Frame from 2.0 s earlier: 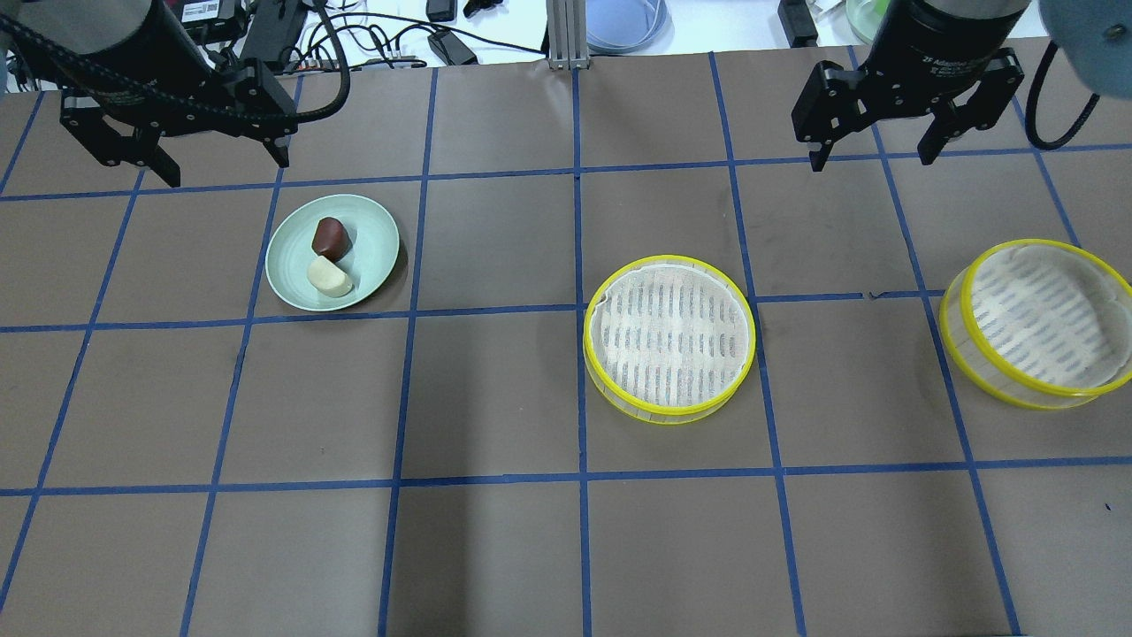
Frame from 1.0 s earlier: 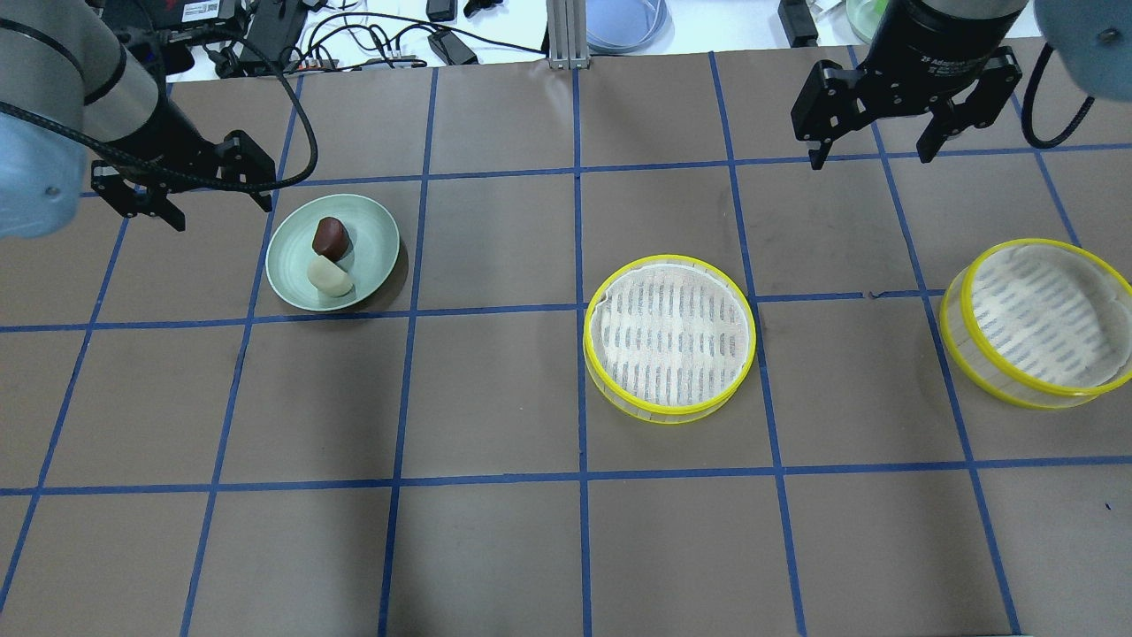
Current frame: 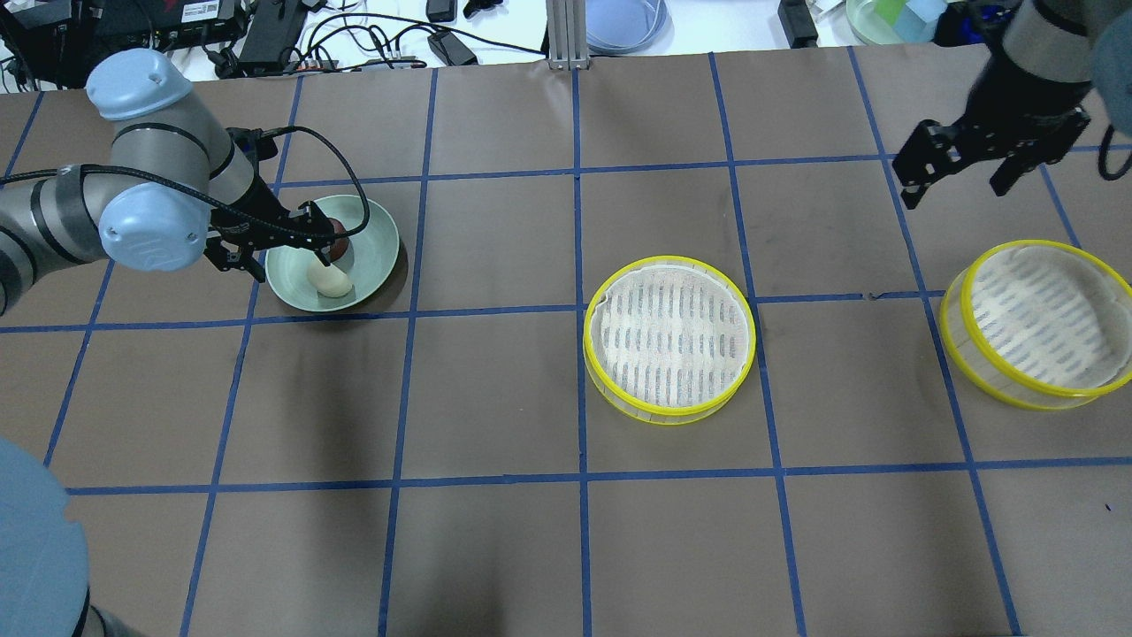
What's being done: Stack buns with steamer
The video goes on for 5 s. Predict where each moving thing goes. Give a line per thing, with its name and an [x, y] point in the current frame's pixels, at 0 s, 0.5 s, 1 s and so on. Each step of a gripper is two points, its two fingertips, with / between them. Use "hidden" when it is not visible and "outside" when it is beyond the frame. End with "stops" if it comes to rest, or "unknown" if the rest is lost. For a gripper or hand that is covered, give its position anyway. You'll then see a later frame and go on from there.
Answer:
white bun: [329, 276] [329, 276] [329, 276] [329, 276] [330, 271] [384, 258] [471, 247] [581, 297] hidden hidden [617, 334]
yellow-rimmed steamer tray: [1040, 324] [1040, 324] [1040, 324] [1040, 324] [1040, 324] [1042, 324] [1046, 324] [1047, 313] [1000, 298] [926, 284] [862, 280]
robot's left gripper: [270, 279]/[329, 264] [284, 285]/[339, 270] [295, 285]/[349, 269] [311, 282]/[351, 270] [326, 267]/[332, 265] [356, 233]/[361, 232] [494, 243]/[499, 241] [606, 303]/[610, 301] [622, 329]/[641, 321] [604, 330]/[663, 304] [570, 299]/[635, 275]
robot's right gripper: [926, 200]/[1008, 188] [1012, 196]/[1088, 178] [1089, 237]/outside [1109, 275]/outside [1104, 294]/outside [1112, 298]/outside [1129, 291]/outside outside [1112, 273]/[1118, 272] [1023, 261]/[1030, 261] [940, 259]/[947, 259]

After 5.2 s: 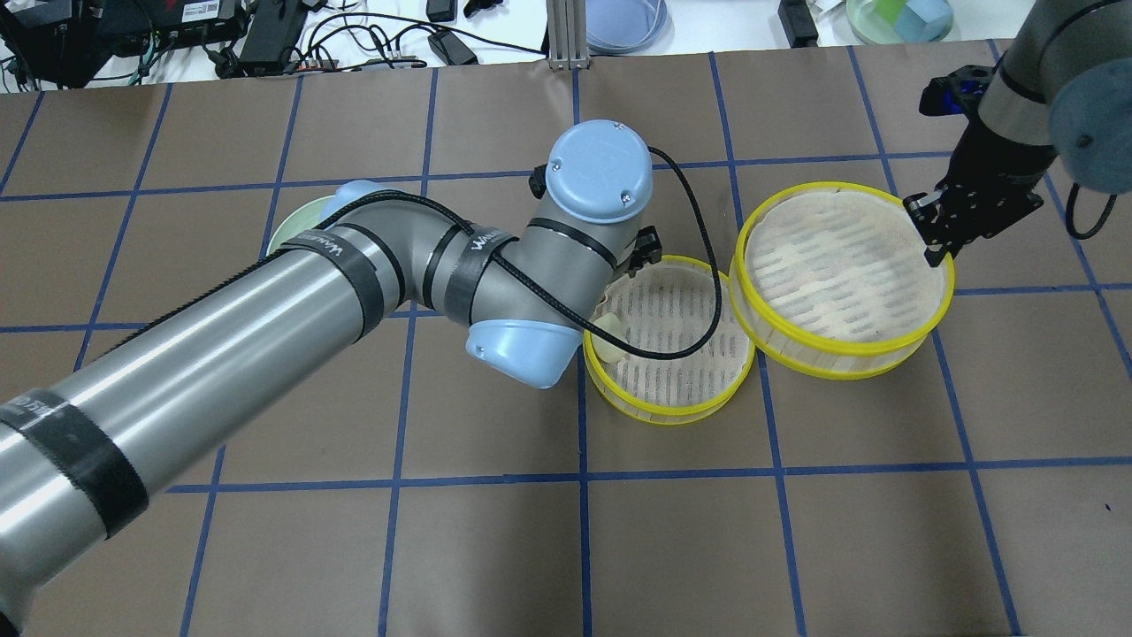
brown bun: hidden hidden [331, 237] [331, 237] [331, 237] [331, 237] [335, 228] [343, 211] [359, 199] [453, 232] [547, 266]
yellow-rimmed steamer tray: [840, 280] [717, 291] [686, 305] [676, 314] stops
robot's left gripper: [529, 271]/[597, 252] [389, 204]/[458, 194] [262, 202]/[330, 198] [269, 227]/[330, 221] [297, 232]/[352, 228] [309, 235]/[361, 231] [336, 239]/[356, 238] [337, 219]/[342, 219] [357, 192]/[362, 192] [462, 211]/[467, 210] [572, 265]/[577, 263]
robot's right gripper: [904, 263]/[911, 263] [800, 277]/[806, 277] [774, 291]/[780, 291] [759, 297]/[765, 296] [755, 300]/[761, 299] [759, 300]/[764, 299] [756, 303]/[762, 302] [741, 295]/[781, 288] [743, 223]/[822, 211] [778, 152]/[876, 143] [784, 142]/[885, 134]

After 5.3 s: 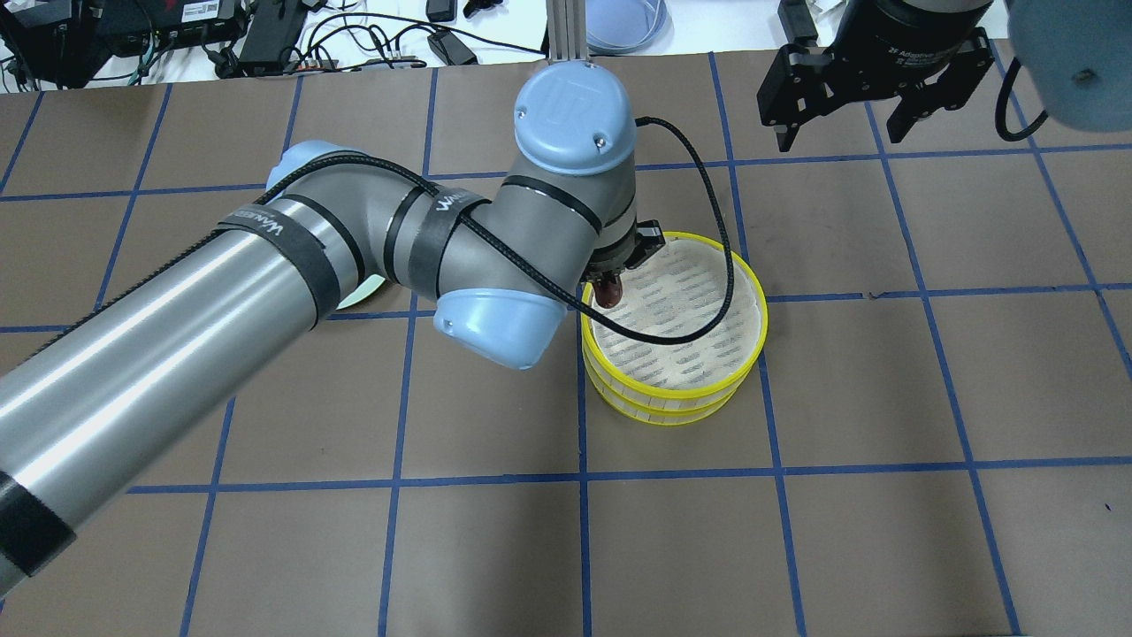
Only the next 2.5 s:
brown bun: [607, 287] [619, 310] [629, 332] [615, 341] stops
robot's left gripper: [614, 287]/[620, 285] [607, 311]/[663, 288] [582, 292]/[655, 272] [471, 207]/[547, 199] [295, 139]/[382, 132] [238, 155]/[333, 145]

